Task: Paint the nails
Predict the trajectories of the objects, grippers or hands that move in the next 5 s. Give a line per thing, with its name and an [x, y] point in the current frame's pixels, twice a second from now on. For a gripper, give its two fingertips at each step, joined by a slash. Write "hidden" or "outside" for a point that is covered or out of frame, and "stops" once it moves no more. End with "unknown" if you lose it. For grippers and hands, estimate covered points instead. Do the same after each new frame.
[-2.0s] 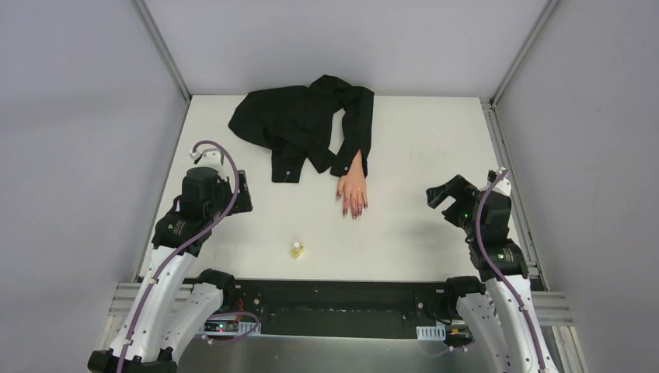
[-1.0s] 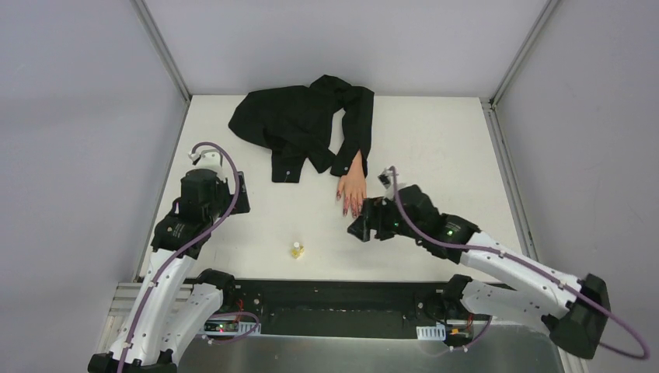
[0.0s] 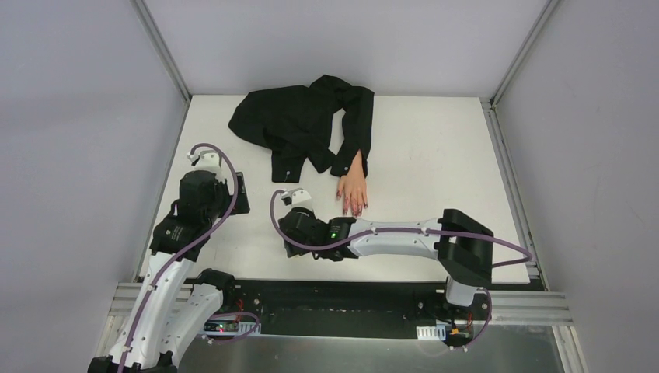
yellow nail polish bottle: hidden hidden hidden [329, 206] hidden hidden hidden [324, 226] [316, 213] [312, 206] [310, 204]
white brush cap: hidden hidden hidden [337, 202] hidden hidden hidden hidden [317, 200] [314, 202] hidden
robot's left gripper: [212, 196]/[245, 194] [212, 196]/[245, 194] [225, 196]/[255, 196] [294, 192]/[310, 210] [323, 202]/[334, 224] [323, 207]/[331, 224] [326, 213]/[330, 220] [331, 230]/[332, 236] [324, 216]/[327, 222] [319, 204]/[322, 210] [319, 204]/[323, 209]
robot's right gripper: [286, 244]/[300, 239] [292, 249]/[303, 244] [307, 241]/[309, 240] [338, 202]/[340, 203] [331, 208]/[334, 209] [327, 210]/[329, 211] [326, 211]/[328, 212] [330, 226]/[331, 225] [338, 209]/[353, 202] [313, 196]/[326, 193] [312, 191]/[313, 191]

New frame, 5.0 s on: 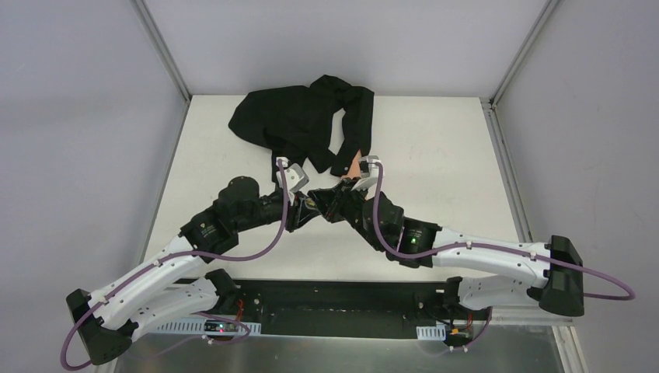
yellow nail polish bottle: [310, 204] [314, 203] [321, 225] [320, 228] [312, 212] [305, 198] [304, 198] [310, 207] [315, 227] [309, 213] [301, 198]
white brush cap: hidden hidden hidden hidden hidden [300, 189] [300, 189] [308, 197] [321, 220] [316, 205] [306, 189]
robot's left gripper: [319, 204]/[323, 209] [323, 205]/[326, 210] [330, 228]/[331, 233] [330, 232]/[330, 238] [315, 202]/[318, 207] [313, 197]/[316, 202] [312, 197]/[316, 202] [320, 207]/[323, 212] [326, 233]/[327, 239] [321, 216]/[323, 222] [310, 195]/[314, 200]
robot's right gripper: [311, 191]/[313, 191] [314, 189]/[316, 189] [317, 216]/[318, 214] [323, 218]/[326, 202] [326, 177]/[337, 173] [303, 179]/[311, 178] [305, 180]/[307, 180] [309, 189]/[311, 188] [311, 222]/[312, 217] [325, 207]/[334, 190] [314, 192]/[323, 187]

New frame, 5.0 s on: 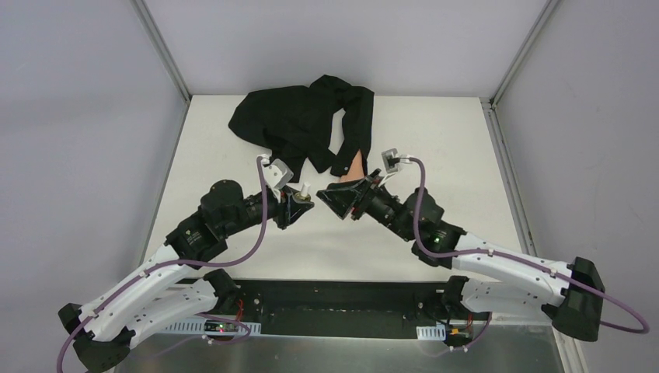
yellow nail polish bottle: [302, 198] [299, 198] [300, 199] [304, 202] [305, 205] [306, 208] [311, 217] [312, 223] [308, 210] [301, 203] [298, 200]
white brush cap: [306, 189] [304, 189] [307, 188] hidden hidden hidden hidden hidden [314, 202] [307, 194] [305, 192]
robot's left gripper: [310, 196]/[314, 201] [310, 196]/[314, 201] [311, 196]/[315, 201] [314, 200]/[317, 205] [315, 203]/[318, 208] [317, 207]/[320, 213] [324, 220]/[326, 226] [324, 224]/[325, 230] [319, 212]/[321, 218] [310, 200]/[313, 205] [310, 199]/[314, 205]
robot's right gripper: [318, 191]/[327, 186] [302, 192]/[309, 189] [301, 191]/[308, 188] [300, 190]/[306, 188] [296, 188]/[300, 186] [298, 189]/[300, 188] [300, 204]/[301, 201] [300, 214]/[306, 196] [316, 201]/[327, 184] [305, 199]/[316, 189] [300, 201]/[307, 194]

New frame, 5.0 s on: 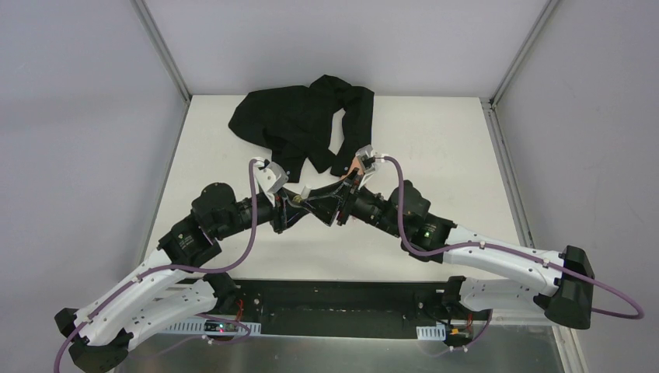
yellow nail polish bottle: [298, 200] [302, 204] [305, 207] [313, 217] [314, 218] [311, 210] [298, 192] [284, 178] stops
white brush cap: [305, 192] [311, 193] [314, 195] [322, 203] [328, 212] [335, 203] [351, 183] hidden hidden hidden hidden
robot's left gripper: [310, 199]/[314, 205] [315, 203]/[318, 208] [316, 204]/[319, 210] [325, 217]/[327, 223] [327, 222]/[328, 228] [325, 218]/[327, 224] [300, 188]/[305, 192] [288, 179]/[293, 182] [274, 176]/[280, 179] [279, 177]/[284, 180] [281, 179]/[287, 182]
robot's right gripper: [300, 201]/[307, 194] [300, 200]/[306, 194] [304, 196]/[305, 194] [311, 209]/[312, 206] [316, 218]/[316, 215] [319, 211]/[320, 208] [347, 179]/[350, 178] [345, 182]/[349, 182] [339, 181]/[342, 181] [334, 178]/[337, 178] [333, 178]/[337, 178]

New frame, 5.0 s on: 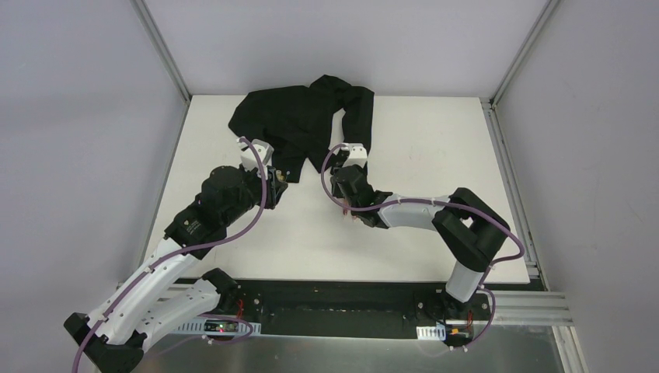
robot's right gripper: [333, 178]/[337, 178] [334, 181]/[338, 181] [336, 184]/[339, 184] [336, 188]/[339, 188] [336, 189]/[339, 189] [336, 189]/[339, 189] [338, 192]/[341, 191] [337, 192]/[340, 192] [337, 182]/[340, 182] stops

